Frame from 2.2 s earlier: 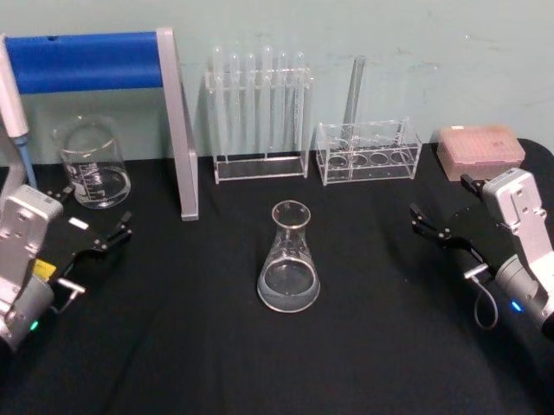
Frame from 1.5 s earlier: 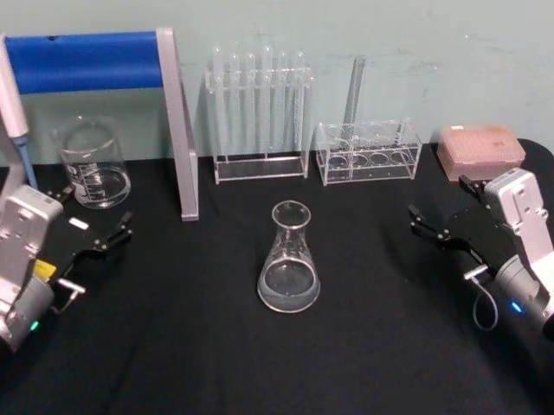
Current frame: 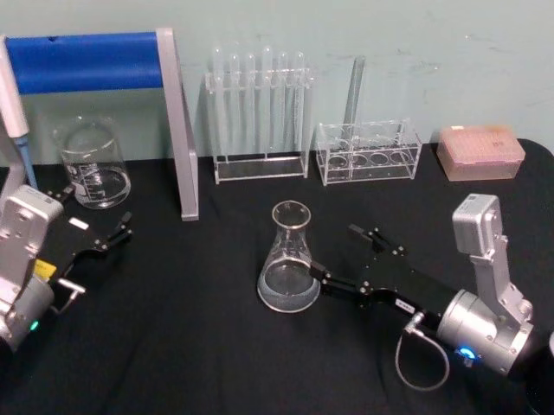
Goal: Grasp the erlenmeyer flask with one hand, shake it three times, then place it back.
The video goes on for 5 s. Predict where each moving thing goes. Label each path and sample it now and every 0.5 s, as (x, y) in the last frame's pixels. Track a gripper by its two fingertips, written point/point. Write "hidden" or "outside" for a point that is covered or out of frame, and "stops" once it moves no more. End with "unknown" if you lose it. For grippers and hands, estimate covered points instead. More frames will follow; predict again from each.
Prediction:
glass erlenmeyer flask: (289, 259) (289, 259) (289, 259) (289, 259) (290, 259) (291, 258) (294, 251) (301, 220) (306, 197) stops
robot's right gripper: (315, 264)/(352, 229) (292, 261)/(329, 224) (276, 244)/(314, 209) (267, 236)/(305, 201) (265, 235)/(303, 200) (270, 230)/(297, 204) (275, 225)/(293, 209) (285, 190)/(304, 175) (291, 159)/(311, 145) (292, 156)/(312, 142) (289, 160)/(310, 146)

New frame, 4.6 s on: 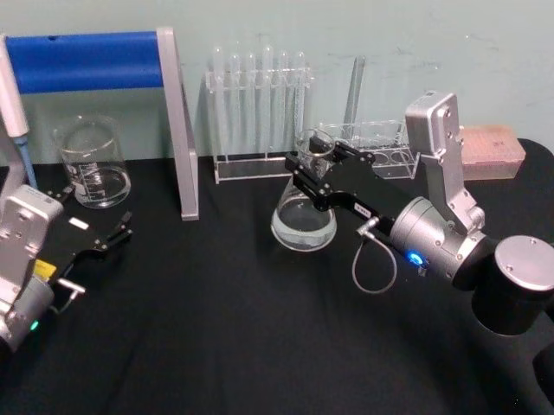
glass erlenmeyer flask: (306, 195) (304, 198) (276, 221) (248, 244) (223, 272) (238, 253) (285, 210) (314, 188) (336, 173) (299, 197) (258, 229)
robot's right gripper: (292, 156)/(312, 143) (289, 161)/(309, 147) (284, 166)/(304, 152) (231, 206)/(250, 188) (196, 239)/(213, 218) (211, 224)/(229, 204) (264, 172)/(284, 157) (326, 132)/(348, 122) (333, 130)/(355, 120) (285, 158)/(305, 145) (236, 193)/(255, 176)

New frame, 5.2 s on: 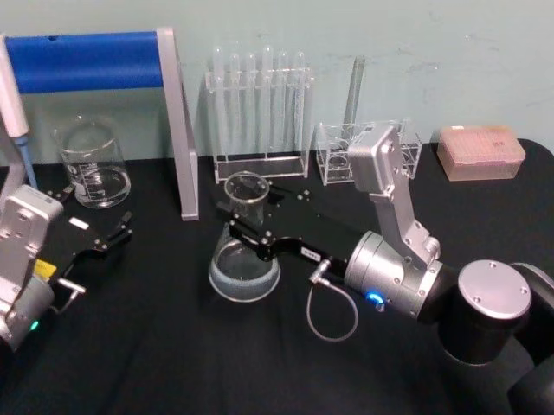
glass erlenmeyer flask: (245, 240) (242, 245) (287, 209) (344, 176) (358, 170) (317, 196) (295, 211) (278, 224) (261, 238) (310, 198) (355, 174)
robot's right gripper: (224, 204)/(243, 186) (220, 210)/(239, 191) (268, 174)/(288, 158) (329, 139)/(350, 128) (347, 132)/(369, 121) (305, 156)/(326, 143) (256, 189)/(275, 172) (228, 216)/(246, 197) (240, 203)/(258, 185) (290, 162)/(310, 148) (346, 134)/(367, 124)

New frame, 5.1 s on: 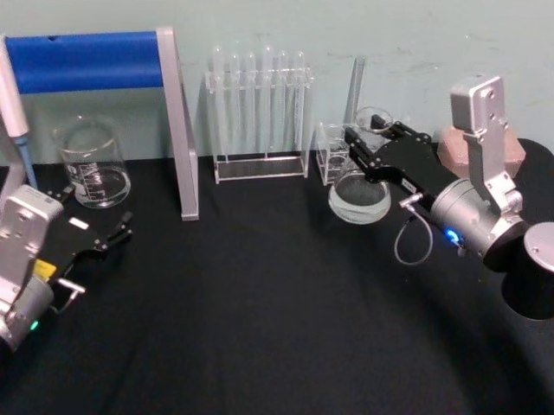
glass erlenmeyer flask: (364, 169) (360, 174) (324, 195) (303, 211) (300, 218) (298, 232) (296, 245) (295, 252) (294, 256) stops
robot's right gripper: (352, 132)/(374, 121) (354, 134)/(375, 123) (307, 160)/(327, 147) (286, 175)/(305, 160) (285, 180)/(304, 165) (281, 197)/(300, 182) (279, 211)/(297, 196) (278, 219)/(296, 205) (278, 224)/(295, 209) (278, 226)/(296, 212) (275, 230)/(298, 211)

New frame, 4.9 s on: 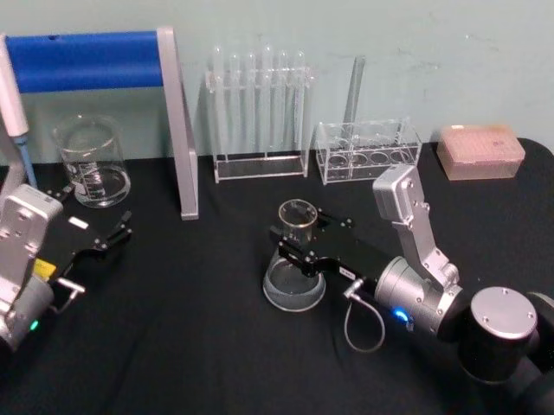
robot's right gripper: (276, 229)/(297, 212) (268, 237)/(306, 205) (270, 241)/(308, 207) (295, 262)/(330, 224) (336, 236)/(375, 203) (379, 185)/(429, 163) (376, 196)/(424, 169) stops

